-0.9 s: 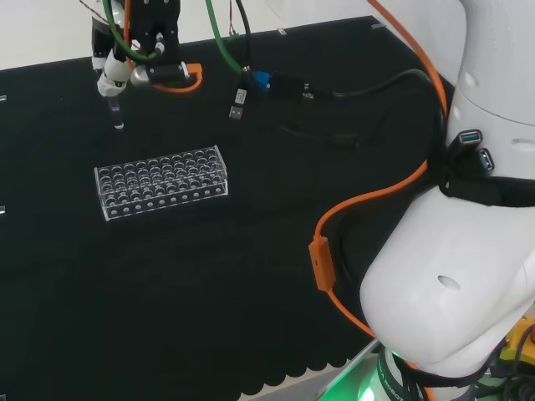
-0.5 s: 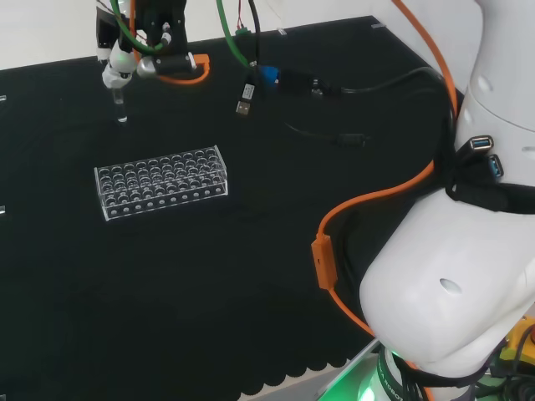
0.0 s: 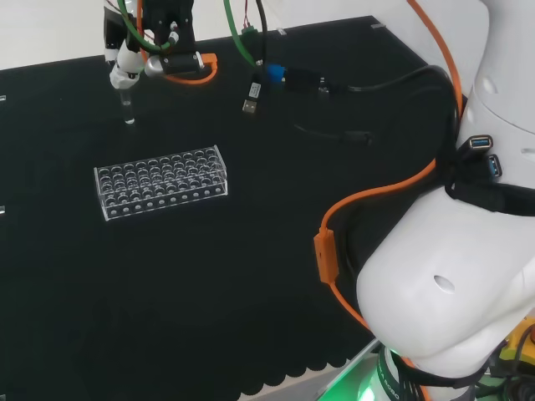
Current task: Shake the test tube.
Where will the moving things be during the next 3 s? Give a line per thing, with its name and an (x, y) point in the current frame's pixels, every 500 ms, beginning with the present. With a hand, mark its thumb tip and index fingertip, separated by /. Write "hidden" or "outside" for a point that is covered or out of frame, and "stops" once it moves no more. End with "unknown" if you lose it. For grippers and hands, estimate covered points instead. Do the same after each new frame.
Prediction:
clear glass test tube: (125, 95) (137, 91) (106, 105) (91, 113) (145, 91) (177, 74) (157, 77)
five-fingered robot hand: (120, 82)/(119, 74) (132, 77)/(130, 68) (100, 90)/(99, 81) (87, 97)/(85, 88) (142, 76)/(141, 66) (173, 58)/(174, 50) (153, 61)/(153, 53)

